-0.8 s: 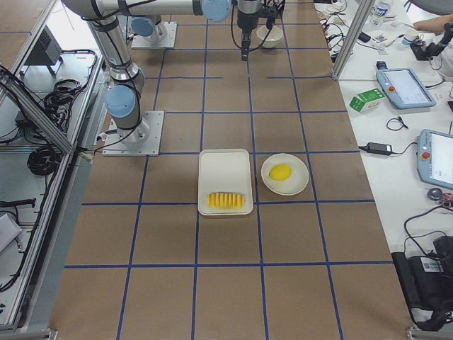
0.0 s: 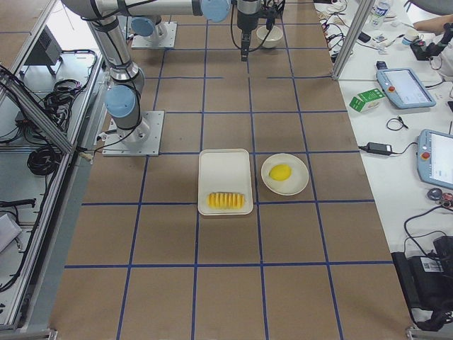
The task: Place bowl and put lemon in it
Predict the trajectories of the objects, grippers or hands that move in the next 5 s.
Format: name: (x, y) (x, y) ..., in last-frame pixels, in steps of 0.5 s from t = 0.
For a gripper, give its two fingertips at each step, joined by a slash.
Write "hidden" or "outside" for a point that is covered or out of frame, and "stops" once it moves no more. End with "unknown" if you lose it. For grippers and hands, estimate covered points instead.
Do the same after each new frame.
cream bowl: (269, 36) (269, 36) (269, 36) (269, 36) (269, 36) (268, 36) (268, 37) (268, 38) (268, 41) (263, 49) (249, 68)
yellow lemon: (280, 172) (280, 172) (280, 172) (280, 172) (280, 172) (280, 172) (280, 172) (280, 173) (280, 174) (280, 165) (281, 142)
right gripper (near arm): (244, 62)/(244, 56) (254, 90)/(254, 84) (265, 118)/(265, 111) (274, 142)/(273, 135) (284, 162)/(281, 154) (286, 171)/(282, 163) (286, 179)/(281, 169) (286, 182)/(281, 172) (285, 183)/(280, 172) (284, 174)/(280, 163) (282, 149)/(280, 139)
left gripper (far arm): (269, 30)/(269, 25) (266, 26)/(266, 21) (262, 21)/(262, 17) (263, 24)/(263, 19) (267, 34)/(267, 29) (267, 34)/(267, 30) (267, 32)/(267, 29) (266, 33)/(266, 31) (266, 36)/(266, 34) (261, 45)/(261, 42) (248, 64)/(248, 62)

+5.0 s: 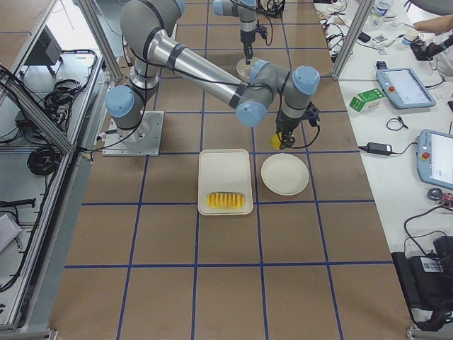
yellow lemon: (281, 141) (276, 104) (267, 77) (259, 56) (258, 58) (256, 59) (254, 61) (254, 64) (252, 70) stops
right gripper (near arm): (282, 149)/(280, 138) (275, 111)/(276, 101) (265, 83)/(267, 74) (257, 62)/(259, 53) (255, 63)/(257, 55) (254, 64)/(256, 57) (253, 66)/(254, 59) (252, 69)/(254, 62) (253, 70)/(255, 63) (256, 68)/(257, 61) (253, 66)/(255, 59)

